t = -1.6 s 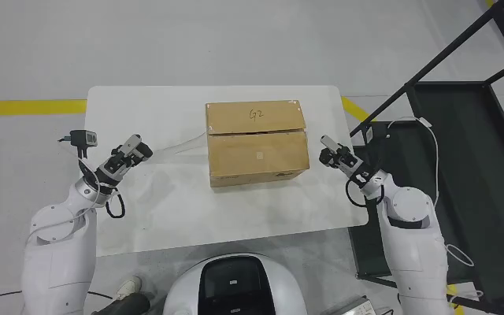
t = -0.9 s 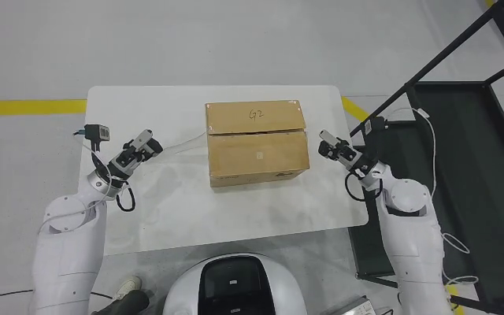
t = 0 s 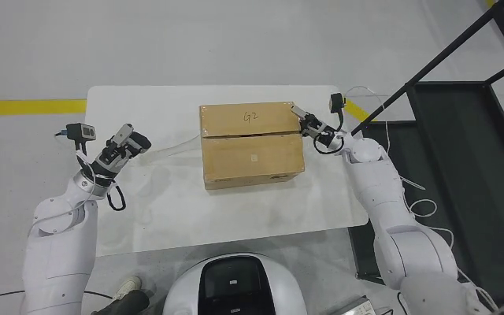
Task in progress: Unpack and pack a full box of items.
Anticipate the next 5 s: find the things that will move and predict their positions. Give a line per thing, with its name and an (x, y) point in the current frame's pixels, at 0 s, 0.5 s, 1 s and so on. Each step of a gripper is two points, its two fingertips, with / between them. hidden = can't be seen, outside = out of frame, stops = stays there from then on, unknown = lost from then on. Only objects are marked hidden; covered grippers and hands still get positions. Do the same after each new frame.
cardboard box: (252, 145) (245, 148) (239, 151) stops
robot's left gripper: (147, 134)/(128, 127) (155, 140)/(134, 132) (158, 134)/(143, 129) (162, 131)/(145, 125) (160, 130)/(142, 125) (161, 131)/(141, 126) (171, 132)/(150, 126) (178, 127)/(157, 122) (182, 130)/(165, 121) (182, 139)/(163, 131) (181, 146)/(162, 134)
robot's right gripper: (293, 106)/(294, 124) (293, 119)/(290, 136) (314, 146)/(302, 157) (300, 149)/(294, 153) (293, 159)/(284, 161) (296, 198)/(284, 192) (275, 207)/(278, 202) (283, 210)/(280, 203) (265, 218)/(274, 214) (268, 190)/(281, 192) (282, 180)/(292, 186)

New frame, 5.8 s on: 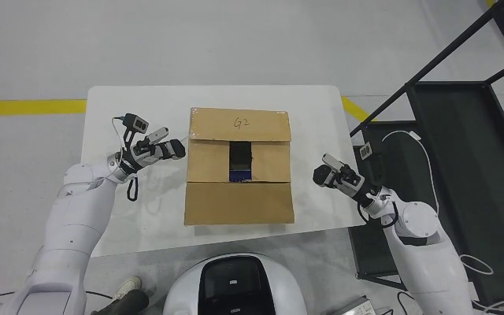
robot's left gripper: (186, 145)/(164, 130) (188, 145)/(167, 129) (198, 138)/(180, 113) (198, 143)/(181, 118) (208, 113)/(188, 84) (209, 88)/(194, 55) (209, 88)/(194, 55) (203, 78)/(194, 40) (196, 83)/(198, 46) (195, 96)/(204, 62) (197, 89)/(197, 52)

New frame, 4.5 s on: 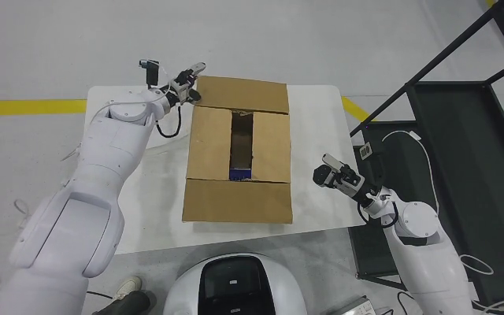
cardboard box: (239, 148) (239, 148) (239, 148) (239, 148) (239, 148) (240, 150) (244, 155) stops
blue spray can with red cap: (222, 174) (222, 174) (222, 174) (222, 174) (222, 174) (223, 176) (228, 183) (231, 187) stops
robot's left gripper: (195, 96)/(204, 62) (197, 89)/(197, 52) (201, 72)/(209, 47) (200, 75)/(222, 69) (197, 86)/(222, 80) (196, 96)/(221, 88) (195, 108)/(217, 97) (185, 78)/(192, 59) (189, 103)/(182, 86) (183, 134)/(178, 123) (181, 137)/(172, 124)
robot's right gripper: (326, 155)/(314, 170) (326, 155)/(314, 170) (326, 155)/(314, 170) (326, 155)/(314, 170) (326, 155)/(314, 170) (326, 155)/(314, 170) (326, 155)/(314, 170) (326, 155)/(314, 170) (302, 155)/(300, 169) (253, 161)/(268, 171) (253, 161)/(269, 171)

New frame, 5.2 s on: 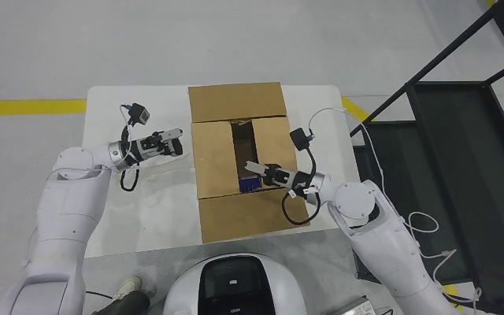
robot's left gripper: (185, 144)/(179, 131) (176, 154)/(170, 143) (174, 149)/(161, 141) (162, 125)/(137, 116) (169, 129)/(147, 120) (170, 144)/(166, 133) (186, 150)/(190, 136) (192, 132)/(190, 122) (229, 128)/(242, 119) (233, 127)/(244, 117) (249, 135)/(267, 121)
robot's right gripper: (246, 164)/(263, 172) (216, 158)/(239, 165) (219, 158)/(243, 167) (203, 156)/(217, 171) (159, 185)/(185, 189) (185, 167)/(202, 175) (238, 160)/(243, 171) (258, 156)/(261, 167) (289, 151)/(285, 167) (288, 153)/(285, 170) (277, 162)/(275, 178)

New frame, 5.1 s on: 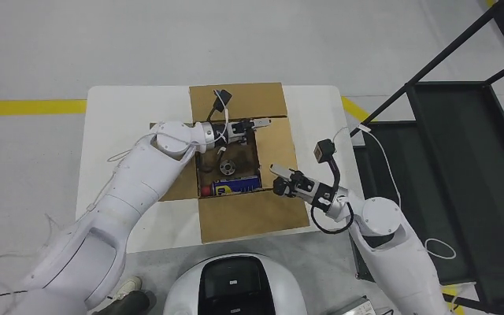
cardboard box: (246, 158) (247, 157) (247, 157) (247, 157) (242, 157) (231, 157) stops
blue spray can with red cap: (231, 187) (232, 186) (232, 186) (232, 186) (228, 185) (219, 185) stops
round metal flange: (228, 167) (228, 167) (229, 166) (229, 166) (227, 166) (217, 166) stops
dark metal cylinder: (265, 175) (267, 175) (267, 175) (267, 175) (264, 174) (253, 174) stops
robot's left gripper: (252, 136)/(270, 121) (265, 135)/(279, 115) (278, 122)/(279, 103) (224, 95)/(220, 85) (177, 104)/(169, 99) (150, 114)/(133, 110) (140, 111)/(120, 108) stops
robot's right gripper: (273, 165)/(273, 181) (251, 183)/(260, 194) (275, 154)/(280, 167) (315, 136)/(321, 151) (288, 140)/(296, 158) (273, 134)/(284, 145) (216, 163)/(251, 148) (216, 163)/(251, 148) (216, 163)/(251, 148) (215, 163)/(251, 147) (228, 168)/(262, 149)

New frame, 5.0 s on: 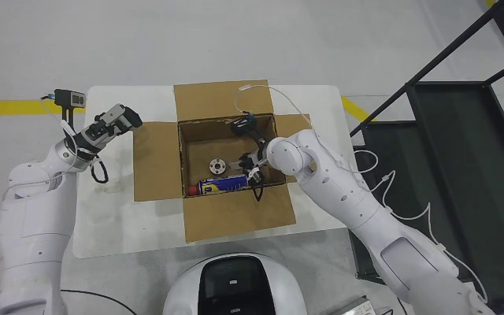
dark metal cylinder: (253, 174) (253, 174) (253, 174) (253, 174) (253, 174) (253, 173) (248, 166) (244, 160) (242, 161) stops
robot's right gripper: (228, 168)/(262, 149) (229, 168)/(263, 149) (236, 170)/(263, 153) (239, 171)/(255, 161) (238, 172)/(254, 163) (240, 169)/(250, 164) (231, 153)/(240, 147) (236, 159)/(245, 153) (226, 167)/(257, 147) (226, 166)/(250, 152) (228, 163)/(239, 155)

